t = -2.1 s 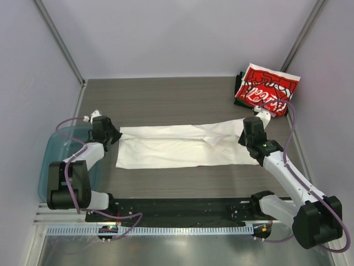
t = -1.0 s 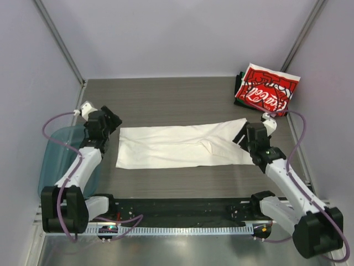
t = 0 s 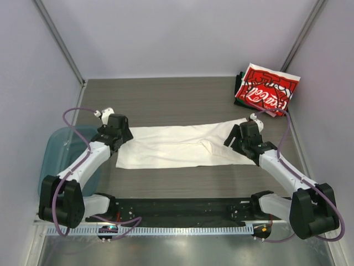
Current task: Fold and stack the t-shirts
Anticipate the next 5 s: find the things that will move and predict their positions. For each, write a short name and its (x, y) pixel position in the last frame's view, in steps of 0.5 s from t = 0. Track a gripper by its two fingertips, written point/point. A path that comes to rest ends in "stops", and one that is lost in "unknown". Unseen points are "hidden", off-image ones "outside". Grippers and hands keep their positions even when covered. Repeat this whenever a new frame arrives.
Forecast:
white t-shirt with black print: (187, 145) (187, 145) (185, 145) (179, 138) (176, 134) (178, 136) stops
robot's left gripper: (114, 141)/(127, 135) (123, 140)/(136, 133) (122, 147)/(133, 140) (131, 158)/(141, 151) (159, 178)/(168, 170) (174, 189)/(185, 183) (166, 180)/(181, 175) (150, 178)/(165, 173) (146, 190)/(157, 185) (154, 191)/(156, 189) (152, 195)/(158, 190)
robot's right gripper: (225, 142)/(238, 149) (225, 140)/(238, 147) (222, 148)/(235, 156) (205, 119)/(217, 126) (183, 94)/(193, 100) (179, 90)/(190, 94) (180, 89)/(193, 94) (191, 141)/(208, 144) (201, 184)/(212, 188) (201, 188)/(202, 188) (199, 188)/(210, 192)

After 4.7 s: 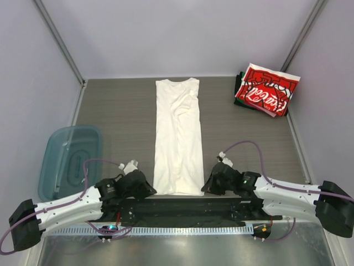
robot's left gripper: (155, 191)/(155, 191) (145, 190)/(158, 184) (135, 168)/(153, 168) (132, 164)/(151, 165) (131, 163)/(149, 164) (130, 163)/(149, 164) (130, 163)/(149, 164) (131, 163)/(150, 164) (130, 163)/(149, 164) (130, 163)/(149, 164) (140, 183)/(155, 182)
robot's right gripper: (203, 190)/(203, 190) (196, 169)/(212, 172) (190, 110)/(198, 113) (185, 106)/(191, 109) (185, 107)/(186, 107) (188, 107)/(188, 107) (192, 108)/(193, 108) (193, 109)/(199, 112) (177, 107)/(180, 109) (188, 105)/(193, 109) (202, 155)/(213, 157)

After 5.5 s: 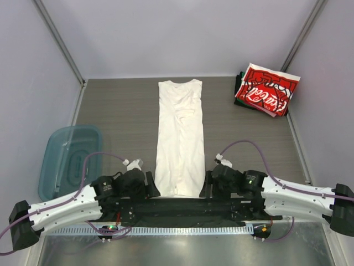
white t-shirt with black print: (180, 140) (180, 140) (180, 140) (180, 140) (180, 140) (180, 140) (180, 140) (180, 138) (180, 128) (181, 120) (181, 117)
robot's left gripper: (146, 197)/(160, 193) (150, 200)/(161, 196) (151, 199)/(162, 195) (156, 199)/(161, 196) (154, 198)/(162, 195) (147, 192)/(155, 189) (155, 192)/(157, 191) (158, 187)/(158, 187) (161, 158)/(161, 158) (160, 132)/(160, 132) (159, 119)/(159, 119)
robot's right gripper: (200, 195)/(212, 197) (197, 197)/(210, 199) (199, 195)/(209, 196) (199, 193)/(204, 194) (202, 193)/(203, 194) (202, 193)/(203, 194) (202, 193)/(203, 194) (204, 190)/(204, 190) (204, 158)/(204, 158) (208, 131)/(208, 131) (202, 118)/(202, 118)

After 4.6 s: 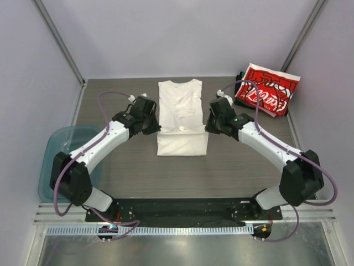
white t-shirt with black print: (181, 118) (181, 116) (181, 115) (181, 115) (181, 115) (181, 116) (184, 119) (188, 125) stops
robot's left gripper: (159, 129)/(159, 129) (159, 117)/(159, 117) (161, 117)/(161, 117) (157, 113)/(162, 110) (156, 120)/(163, 117) (165, 150)/(170, 147) (165, 152)/(168, 150) (162, 164)/(166, 162) (159, 170)/(167, 166) (163, 167)/(170, 163) (166, 165)/(172, 162)
robot's right gripper: (207, 128)/(207, 128) (202, 117)/(202, 117) (201, 115)/(201, 115) (195, 107)/(203, 109) (192, 121)/(198, 122) (192, 146)/(195, 147) (195, 150)/(198, 151) (200, 157)/(206, 159) (211, 155)/(221, 158) (213, 160)/(219, 162) (215, 159)/(215, 160)

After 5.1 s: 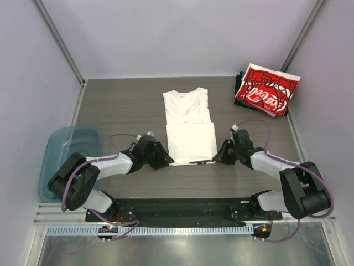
white t-shirt with black print: (189, 127) (190, 130) (190, 140) (189, 137) (189, 135) (188, 130) (188, 129) (189, 129) (191, 131) (187, 135) (185, 137)
robot's left gripper: (168, 164)/(173, 161) (170, 164)/(170, 164) (168, 168)/(168, 168) (163, 143)/(163, 143) (163, 123)/(163, 123) (165, 110)/(166, 110) (163, 105)/(169, 99) (171, 119)/(178, 115) (175, 146)/(180, 143) (171, 149)/(176, 146) (150, 135)/(165, 132)
robot's right gripper: (214, 160)/(214, 160) (213, 163)/(214, 163) (219, 163)/(219, 163) (219, 143)/(219, 143) (216, 124)/(216, 124) (212, 114)/(212, 114) (209, 106)/(216, 110) (188, 129)/(194, 131) (195, 145)/(199, 148) (204, 161)/(210, 165) (204, 130)/(218, 136)

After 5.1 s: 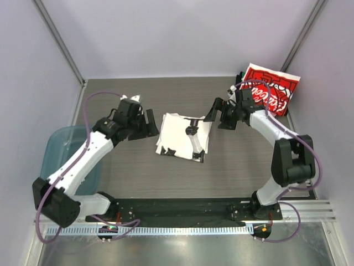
white t-shirt with black print: (185, 137) (185, 137) (183, 137) (183, 137) (184, 137) (201, 120) (228, 97) (248, 83) (257, 80) (261, 82) (263, 83)
robot's left gripper: (143, 136)/(158, 133) (132, 160)/(146, 157) (130, 161)/(145, 158) (130, 160)/(144, 157) (129, 158)/(142, 156) (127, 154)/(140, 152) stops
robot's right gripper: (205, 121)/(218, 127) (204, 118)/(214, 124) (203, 122)/(207, 124) (201, 122)/(207, 125) (206, 128)/(206, 128) (214, 100)/(214, 100) (233, 75)/(233, 75) (260, 60)/(260, 60) (275, 59)/(275, 59) (282, 62)/(282, 63) (292, 69)/(293, 69)

